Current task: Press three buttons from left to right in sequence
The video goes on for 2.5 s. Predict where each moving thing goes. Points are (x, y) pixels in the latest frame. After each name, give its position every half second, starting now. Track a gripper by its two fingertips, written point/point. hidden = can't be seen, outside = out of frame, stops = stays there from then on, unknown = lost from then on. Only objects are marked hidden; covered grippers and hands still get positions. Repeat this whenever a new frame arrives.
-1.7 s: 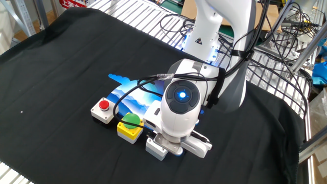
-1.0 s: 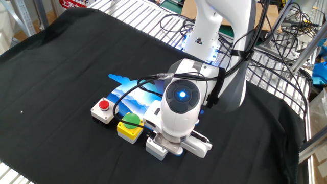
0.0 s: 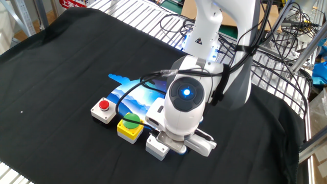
gripper: (165, 137)/(187, 150) (167, 133)/(189, 147) (165, 129)/(188, 143) (156, 123)/(179, 137) (149, 115)/(173, 128) (137, 98)/(160, 110)

